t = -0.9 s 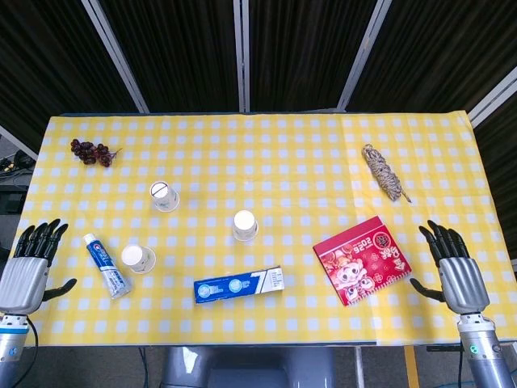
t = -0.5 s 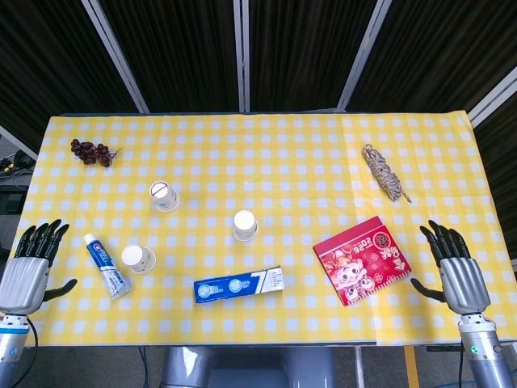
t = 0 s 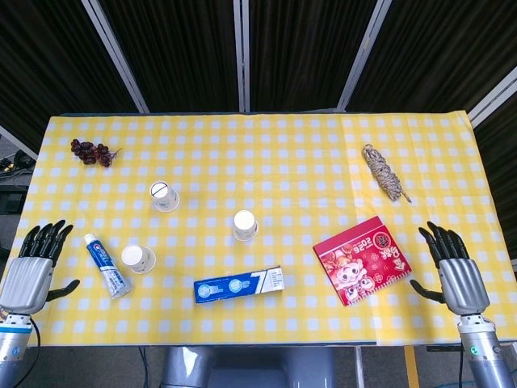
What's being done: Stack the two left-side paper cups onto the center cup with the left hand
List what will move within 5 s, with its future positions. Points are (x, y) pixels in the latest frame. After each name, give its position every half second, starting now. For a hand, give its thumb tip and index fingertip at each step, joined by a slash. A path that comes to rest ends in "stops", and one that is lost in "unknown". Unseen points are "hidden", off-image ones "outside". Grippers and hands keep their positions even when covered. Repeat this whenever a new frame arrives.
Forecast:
white paper cup: (139, 259) (139, 259) (139, 259) (141, 258) (143, 253) (163, 233) (200, 214) (225, 218) (236, 218) (246, 222) (245, 222)
left robot hand: (79, 281)/(73, 226) (89, 278)/(93, 230) (109, 276)/(123, 234) (128, 270)/(139, 242) (136, 263)/(145, 242) (154, 244)/(162, 221) (194, 225)/(203, 203) (220, 228)/(231, 205) (231, 227)/(246, 197) (234, 230)/(256, 184) (184, 218)/(203, 169)
right robot hand: (410, 280)/(418, 228) (411, 280)/(421, 227) (415, 279)/(426, 225) (416, 278)/(428, 224) (418, 278)/(431, 223) (422, 276)/(439, 221) (430, 272)/(450, 217) (436, 268)/(459, 213) stops

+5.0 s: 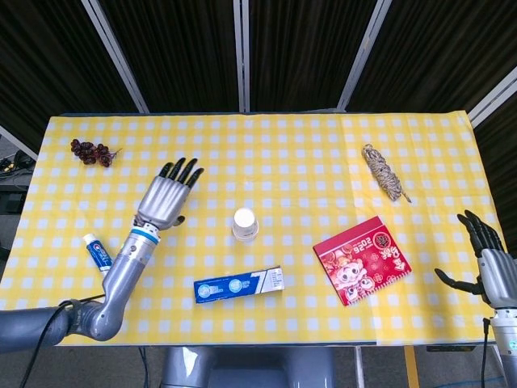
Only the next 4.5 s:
white paper cup with black line: hidden (165, 196) (165, 196) (165, 197) (170, 192) (203, 191) (245, 213) (238, 213) (242, 216) (245, 218)
left robot hand: (184, 218)/(203, 169) (134, 210)/(144, 167) (143, 210)/(150, 171) (154, 207)/(161, 177) (159, 199)/(166, 175) (191, 196)/(200, 174) (230, 218)/(246, 196) (224, 217)/(238, 196) (221, 224)/(239, 190) (220, 228)/(240, 186)

